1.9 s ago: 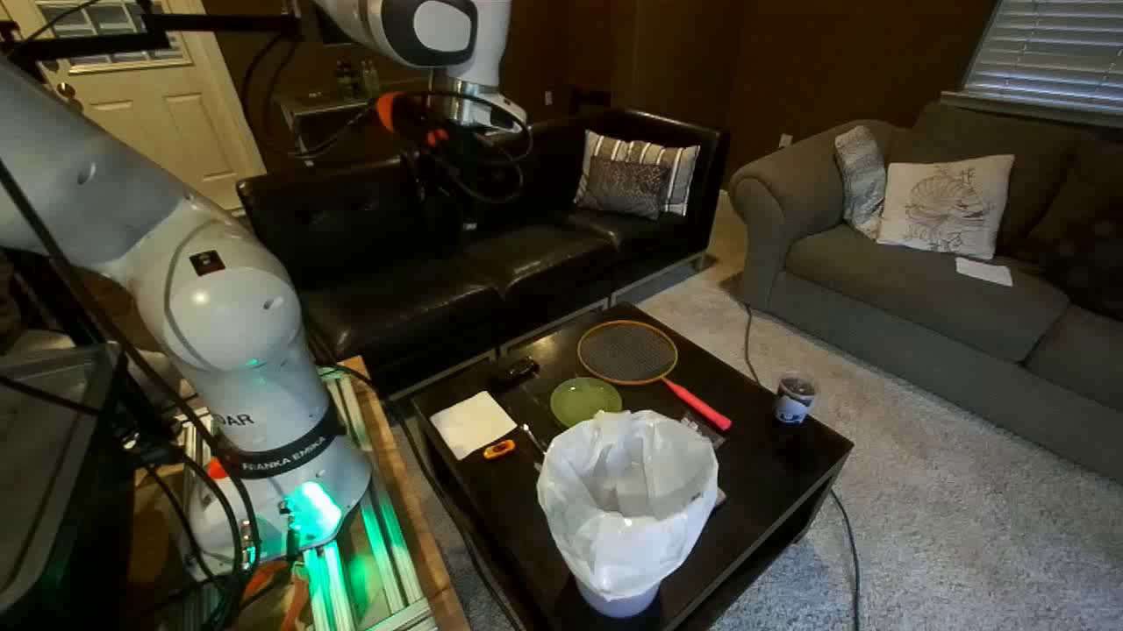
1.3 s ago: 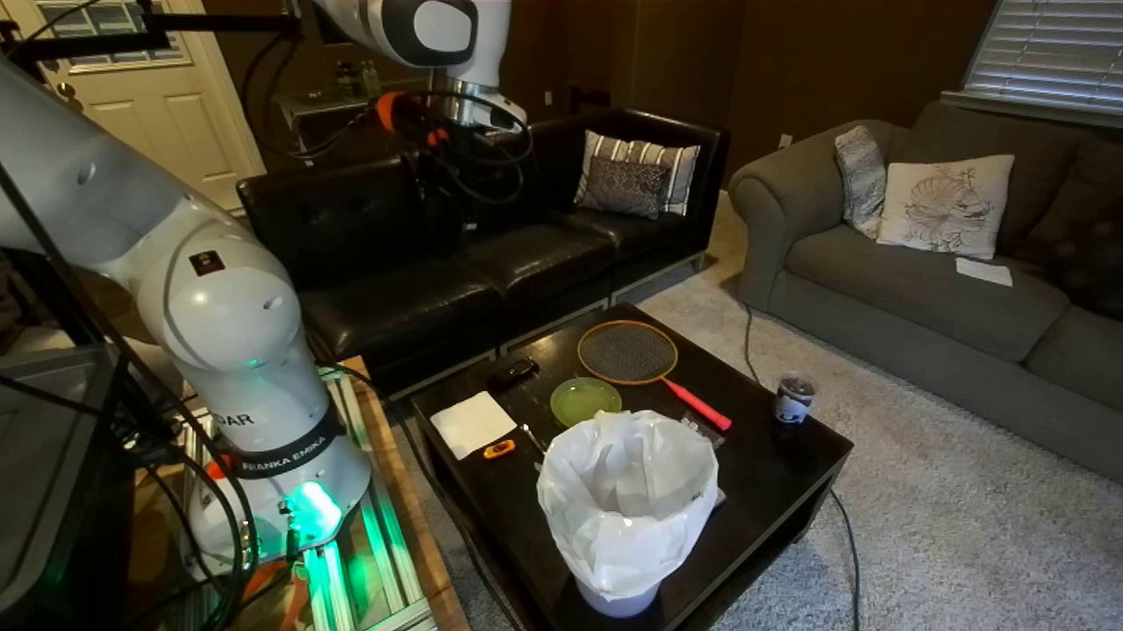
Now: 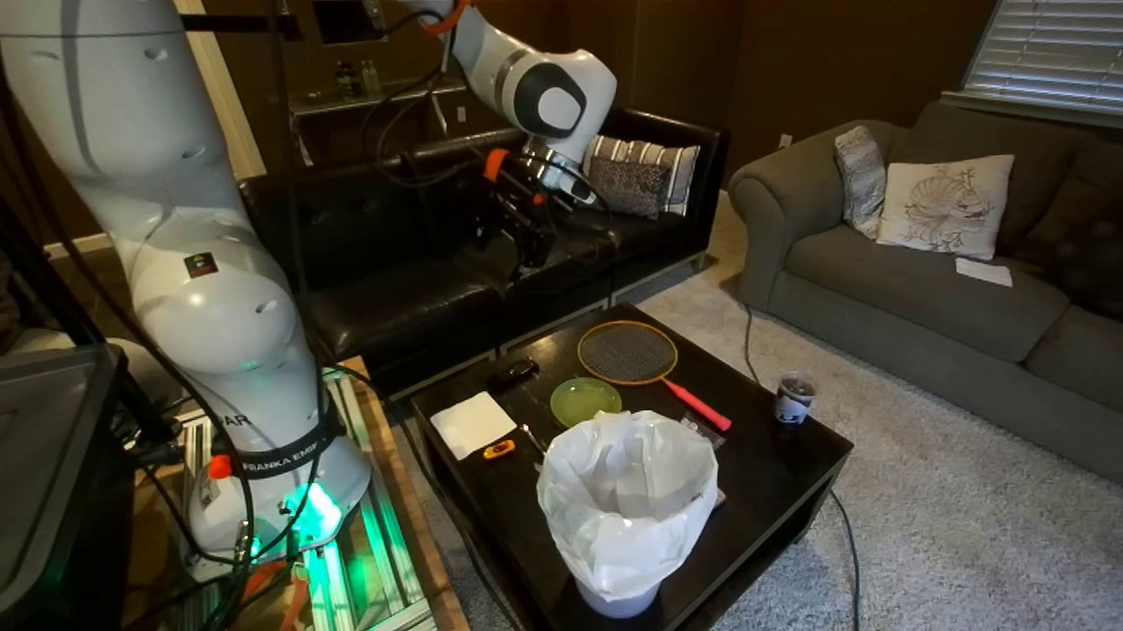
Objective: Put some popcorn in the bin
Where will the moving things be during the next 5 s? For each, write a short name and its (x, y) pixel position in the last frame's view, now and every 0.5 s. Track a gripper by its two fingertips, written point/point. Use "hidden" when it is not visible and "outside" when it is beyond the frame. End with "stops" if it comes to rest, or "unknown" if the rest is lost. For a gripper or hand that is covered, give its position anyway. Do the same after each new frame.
gripper: (516, 281)/(484, 254) (516, 280)/(485, 253) (517, 288)/(489, 265) (519, 327)/(495, 303) (534, 350)/(518, 324) (536, 351)/(521, 325) (575, 372)/(563, 346) (589, 402)/(581, 376) (589, 411)/(581, 386) (597, 417)/(589, 392) (610, 424)/(603, 398)

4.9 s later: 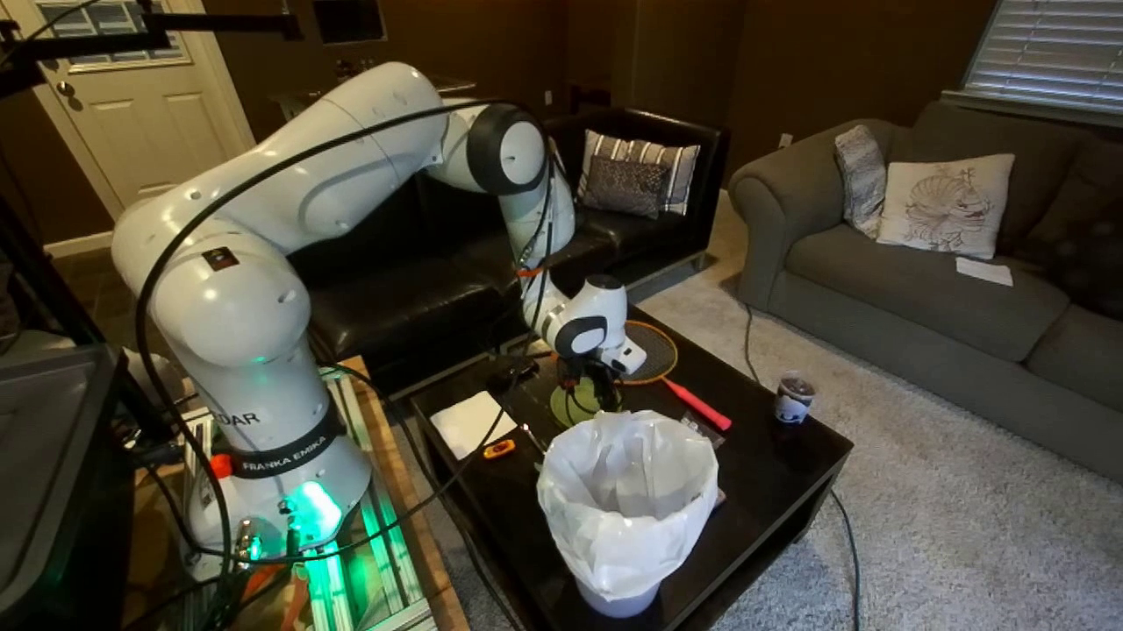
gripper: (609, 423)/(601, 397) (618, 430)/(611, 403) (625, 435)/(621, 413) (634, 437)/(630, 412) (638, 443)/(635, 415) (638, 445)/(636, 424) (638, 447)/(636, 425) (635, 447)/(634, 431) stops

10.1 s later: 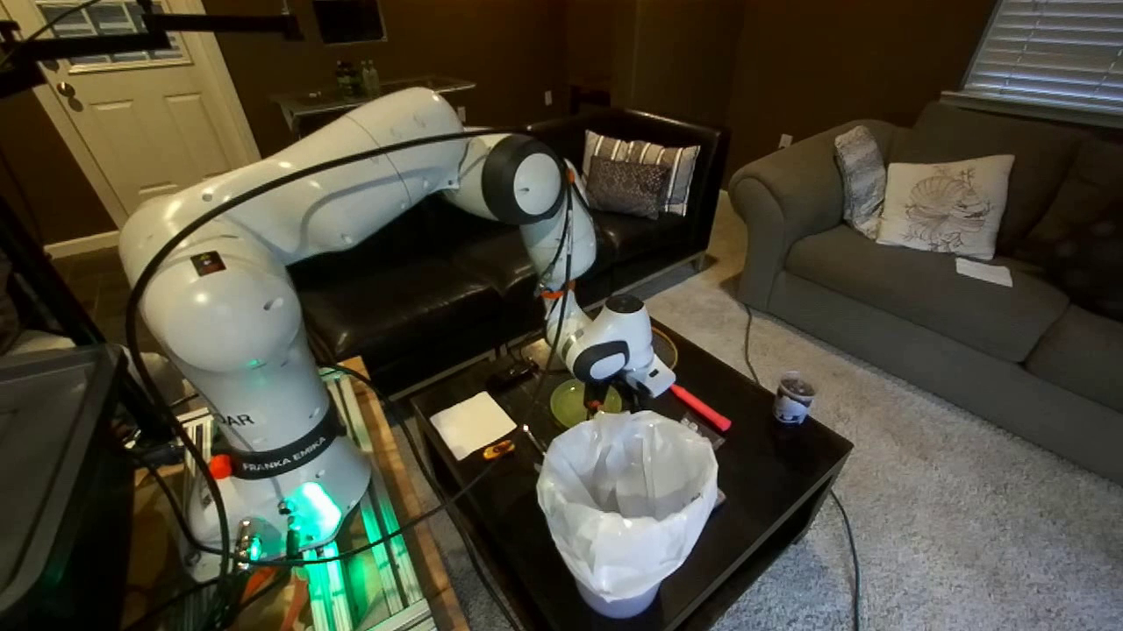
popcorn piece: hidden hidden (619, 382) (592, 378) (594, 372) (593, 367) (618, 380) (643, 394) (654, 396) (644, 413) (639, 431)
gripper: (644, 428)/(644, 427) (637, 406)/(637, 404) (611, 380)/(611, 379) (589, 377)/(589, 376) (596, 375)/(596, 374) (588, 363)/(588, 361) (612, 335)/(611, 333) (658, 388)/(658, 386) (659, 395)/(658, 393) (651, 412)/(651, 410) (645, 430)/(646, 428)

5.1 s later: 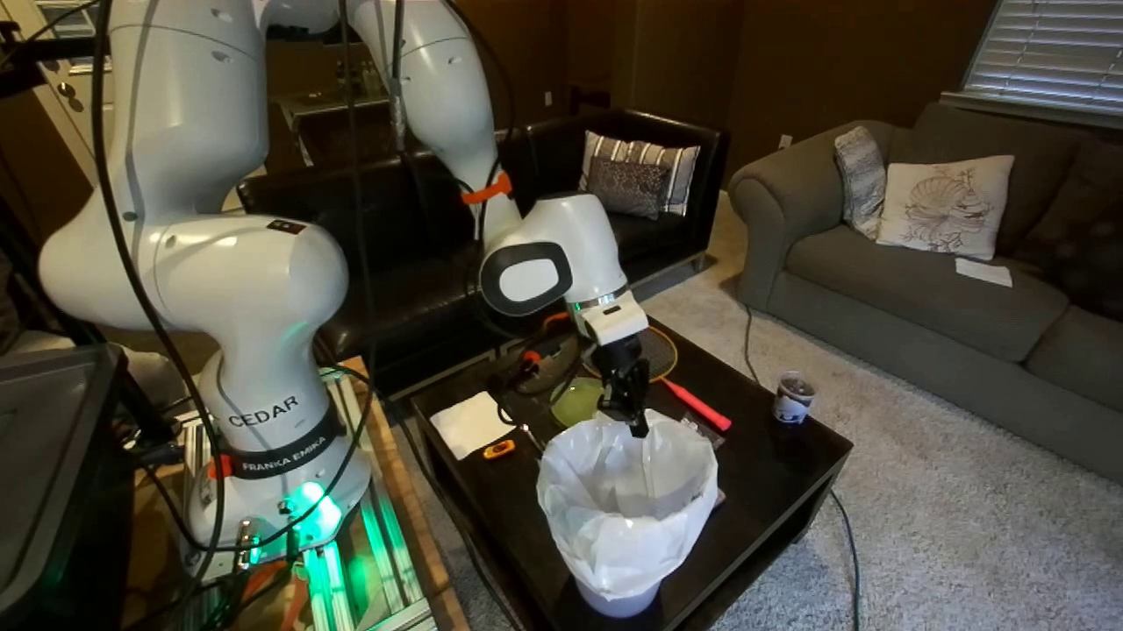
gripper: (645, 432)/(646, 430) (642, 441)/(646, 436) (633, 447)/(653, 423) (627, 449)/(655, 418) (637, 451)/(650, 437) (641, 446)/(645, 442) (632, 449)/(653, 428) (626, 448)/(656, 417) (646, 405)/(656, 371) (632, 364)/(622, 335) (611, 342)/(587, 320)

